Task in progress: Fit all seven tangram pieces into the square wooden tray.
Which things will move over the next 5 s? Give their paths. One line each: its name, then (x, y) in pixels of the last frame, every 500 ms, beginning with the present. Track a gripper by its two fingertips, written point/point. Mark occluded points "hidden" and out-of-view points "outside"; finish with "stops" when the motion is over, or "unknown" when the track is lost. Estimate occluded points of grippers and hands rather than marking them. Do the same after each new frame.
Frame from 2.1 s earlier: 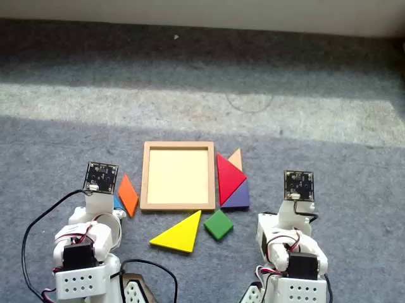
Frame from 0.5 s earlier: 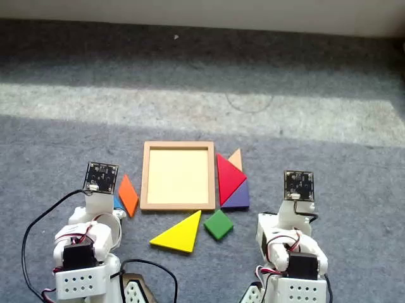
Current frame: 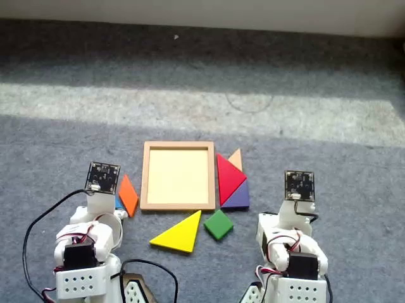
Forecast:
large red triangle: (228, 178) (228, 178) (228, 178) (228, 178) (228, 178) (228, 178) (228, 178) (228, 178) (229, 178) (228, 177) (221, 172)
left gripper: (103, 222)/(97, 222) (99, 215)/(94, 214) (93, 214)/(88, 214) (87, 213)/(82, 213) stops
right gripper: (289, 225)/(294, 225) (313, 218)/(319, 220) (280, 201)/(291, 200) (248, 185)/(263, 181) (234, 181)/(254, 177) (225, 182)/(250, 176) (220, 182)/(248, 175) (217, 181)/(246, 174) (219, 181)/(242, 174) (219, 180)/(241, 173) (212, 175)/(234, 168)

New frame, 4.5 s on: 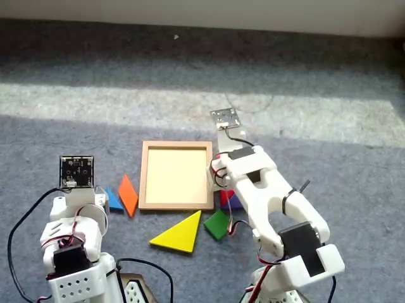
large red triangle: (228, 177) (221, 172) (203, 172) (166, 179) (163, 180) (159, 180) (160, 181) (162, 181) (161, 179) (158, 177) (156, 175)
right gripper: (219, 180)/(241, 173) (212, 175)/(234, 168) (194, 175)/(215, 167) (157, 182)/(178, 171) (152, 181)/(174, 173) (148, 180)/(171, 175) (148, 182)/(175, 176) (154, 186)/(183, 178) (161, 189)/(188, 178) (165, 188)/(189, 176) (188, 186)/(208, 176)

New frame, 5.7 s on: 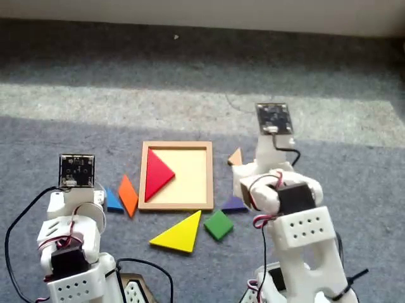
left gripper: (84, 212)/(79, 212) (123, 225)/(113, 217) (164, 249)/(150, 223) (184, 255)/(170, 223) (192, 247)/(177, 220) (194, 249)/(177, 218) (180, 256)/(162, 223) (184, 252)/(167, 221) (187, 248)/(171, 219) stops
right gripper: (259, 179)/(274, 177) (302, 191)/(310, 194) (317, 194)/(323, 197) (321, 195)/(327, 198) stops

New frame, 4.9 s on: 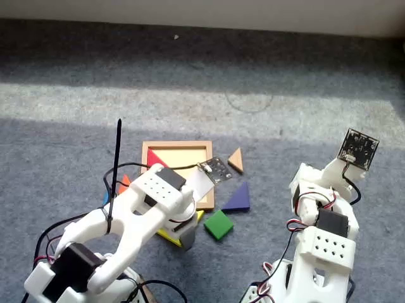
large yellow triangle: (178, 229) (178, 230) (179, 229) (178, 228) (178, 229) (177, 229) (177, 229) (177, 229) (173, 232) stops
left gripper: (188, 249)/(172, 218) (186, 253)/(173, 219) (188, 245)/(176, 218) (187, 239)/(171, 214) (187, 249)/(165, 216) (188, 254)/(167, 218) (187, 248)/(171, 218) (185, 239)/(173, 218) (180, 245)/(166, 221) (179, 247)/(158, 218) (179, 239)/(161, 214)

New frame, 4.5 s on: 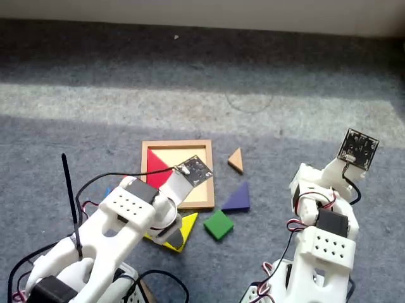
large yellow triangle: (173, 232) (171, 231) (168, 230) (166, 229) (166, 229) (166, 229) (157, 233) (147, 238) (139, 242) stops
left gripper: (179, 247)/(158, 218) (179, 239)/(161, 214) (179, 230)/(163, 210) (179, 225)/(165, 207) (178, 235)/(163, 212) (177, 244)/(161, 217) (165, 239)/(148, 214) (151, 230)/(133, 209) (135, 219)/(117, 204) (113, 205)/(96, 200) (90, 191)/(75, 197)
right gripper: (320, 195)/(327, 198) (320, 195)/(327, 198) (320, 195)/(327, 198) (320, 195)/(327, 198) (320, 195)/(327, 198) (320, 195)/(327, 198) (317, 195)/(324, 198) (314, 195)/(320, 197) (298, 198)/(305, 199) (234, 218)/(244, 209) (170, 238)/(182, 218)

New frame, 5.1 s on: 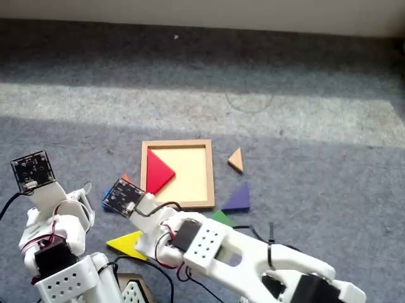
large yellow triangle: (139, 242) (139, 242) (139, 241) (138, 241) (138, 241) (136, 241) (134, 241) (134, 236) (134, 232) (134, 232) hidden
left gripper: (86, 188)/(71, 196) (83, 188)/(68, 197) (80, 187)/(66, 197) (78, 187)/(65, 197) (78, 187)/(65, 197) (66, 191)/(53, 203) (64, 189)/(51, 202) (64, 189)/(51, 202) (64, 189)/(51, 202) (44, 192)/(33, 206) (37, 193)/(27, 207)
right gripper: (157, 242)/(170, 220) (156, 240)/(172, 204) (155, 239)/(175, 188) (159, 234)/(185, 178) (166, 226)/(199, 172) (144, 251)/(169, 198) (139, 255)/(161, 201) (151, 242)/(175, 190) (161, 233)/(186, 177) (142, 248)/(165, 191) (131, 249)/(148, 196)

